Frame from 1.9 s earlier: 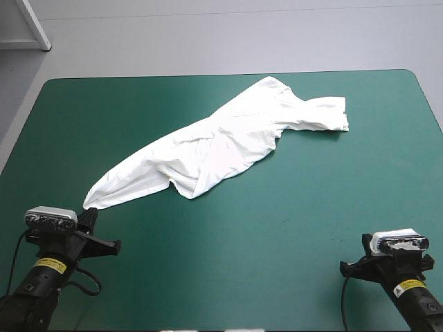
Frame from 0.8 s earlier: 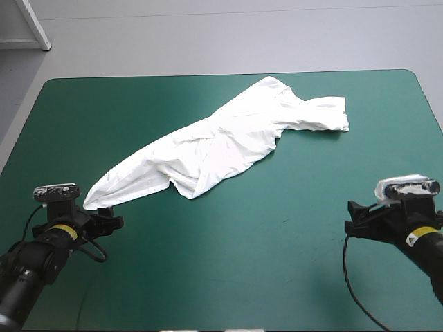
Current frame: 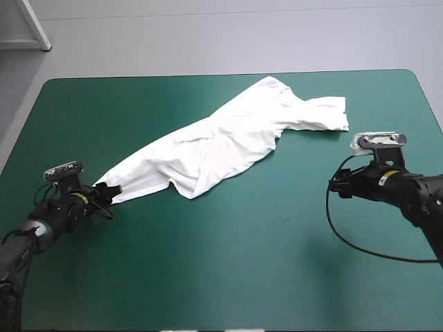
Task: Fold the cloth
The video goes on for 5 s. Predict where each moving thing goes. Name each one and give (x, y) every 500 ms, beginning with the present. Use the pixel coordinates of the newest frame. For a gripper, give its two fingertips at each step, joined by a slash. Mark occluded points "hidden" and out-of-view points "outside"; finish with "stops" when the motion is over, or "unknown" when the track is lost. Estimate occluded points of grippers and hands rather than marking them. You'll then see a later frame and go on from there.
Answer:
white T-shirt: (216, 142) (216, 142) (215, 142) (217, 139) (219, 134) (221, 129) (229, 176) (232, 171) (225, 176) stops
left gripper: (88, 192)/(101, 188) (94, 183)/(97, 183) (91, 187)/(94, 186) outside outside outside outside (70, 131)/(73, 131) (99, 130)/(105, 130) (89, 129)/(106, 127) (80, 128)/(107, 125)
right gripper: (340, 172)/(368, 173) (339, 119)/(361, 121) (329, 114)/(346, 117) outside outside outside outside (361, 86)/(364, 87) (328, 115)/(333, 115) (296, 149)/(310, 146) (265, 182)/(286, 178)

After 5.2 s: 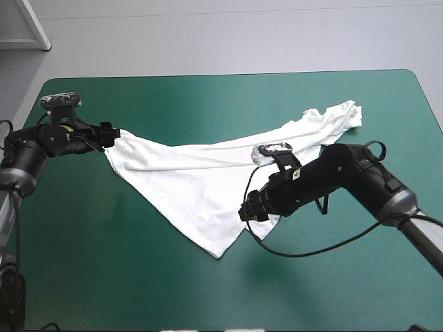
white T-shirt: (228, 174) (228, 174) (228, 174) (228, 173) (228, 172) (230, 166) (216, 136) (203, 109) (200, 107) (197, 147) (204, 143)
left gripper: (76, 127)/(107, 124) (91, 131)/(116, 128) (103, 135)/(123, 132) (107, 137)/(115, 136) (109, 138)/(112, 138) (107, 130)/(109, 130) (64, 63)/(67, 64) outside outside (51, 19)/(54, 19) (95, 46)/(99, 46)
right gripper: (251, 197)/(276, 192) (235, 227)/(257, 218) (219, 252)/(240, 241) (212, 253)/(230, 242) (208, 246)/(215, 241) (221, 220)/(223, 218) (260, 134)/(264, 133) outside outside (298, 9)/(302, 9) (294, 24)/(300, 24)

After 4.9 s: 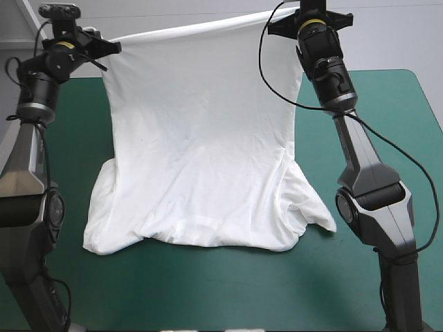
white T-shirt: (204, 140) (204, 153) (204, 166) (204, 169) (204, 169) (204, 169) (204, 169) (204, 169) (204, 168) (207, 163) (213, 157)
left gripper: (94, 44)/(97, 44) (96, 55)/(109, 54) (99, 67)/(121, 64) (79, 92)/(105, 89) (75, 182)/(101, 178) (84, 227)/(106, 219) (96, 230)/(106, 225) (100, 227)/(103, 225) (100, 222)/(103, 221) outside outside
right gripper: (296, 21)/(299, 21) (285, 36)/(302, 33) (273, 50)/(305, 45) (246, 72)/(280, 67) (286, 159)/(316, 154) (307, 211)/(334, 206) (315, 212)/(338, 212) (316, 209)/(328, 210) (313, 202)/(317, 203) outside outside

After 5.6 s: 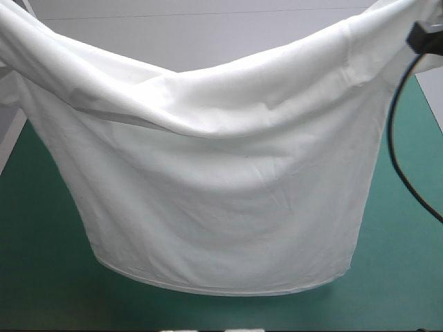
white T-shirt: (220, 149) (217, 157) (213, 166) (210, 174) (210, 174) (210, 174) (210, 174) (210, 174) (210, 174) (210, 174) (208, 169)
left gripper: outside outside outside (114, 84)/(118, 84) (95, 89)/(111, 88) (80, 112)/(105, 108) (83, 215)/(107, 206) (89, 238)/(109, 229) (99, 234)/(107, 230) (104, 230)/(106, 229) (101, 216)/(104, 214)
right gripper: outside outside outside (283, 89)/(289, 89) (299, 105)/(316, 105) (315, 130)/(342, 132) (330, 198)/(354, 201) (323, 211)/(347, 214) (321, 217)/(343, 220) (316, 221)/(328, 222) (312, 202)/(315, 203)

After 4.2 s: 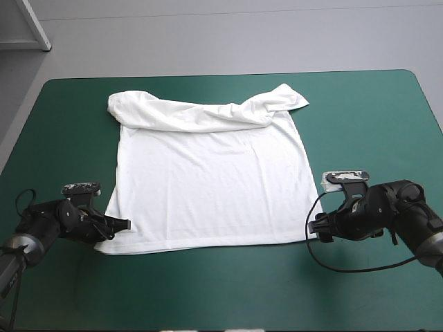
white T-shirt: (210, 174) (210, 174) (206, 163) (196, 104) (186, 90) (191, 98) (197, 106) (215, 86) (232, 109) (231, 122) (223, 158)
left gripper: (102, 230)/(105, 229) (104, 230)/(107, 229) (96, 200)/(99, 198) (44, 77)/(48, 77) outside outside outside outside (117, 96)/(120, 96) (117, 162)/(120, 160) (103, 229)/(108, 227)
right gripper: (320, 221)/(341, 224) (313, 220)/(319, 221) (313, 184)/(316, 185) (332, 74)/(336, 75) outside outside outside outside (288, 88)/(290, 88) (278, 129)/(281, 129) (309, 201)/(314, 200)

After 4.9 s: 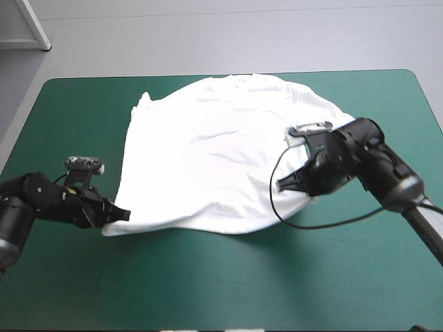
white T-shirt: (223, 154) (225, 175) (228, 196) (228, 201) (228, 201) (228, 201) (228, 201) (228, 201) (228, 201) (229, 174) (226, 133)
left gripper: (105, 224)/(107, 223) (97, 246)/(109, 241) (90, 268)/(110, 259) (100, 238)/(121, 230) (113, 196)/(134, 190) (127, 155)/(146, 152) (134, 155)/(146, 153) (142, 156)/(146, 155) (143, 156)/(146, 155) (125, 118)/(128, 117) (93, 74)/(96, 74)
right gripper: (307, 192)/(309, 191) (317, 234)/(330, 233) (328, 276)/(350, 276) (328, 272)/(353, 273) (327, 257)/(352, 260) (325, 242)/(350, 246) (317, 207)/(339, 209) (310, 172)/(329, 173) (313, 162)/(320, 162) (331, 125)/(334, 125) (357, 86)/(360, 87)

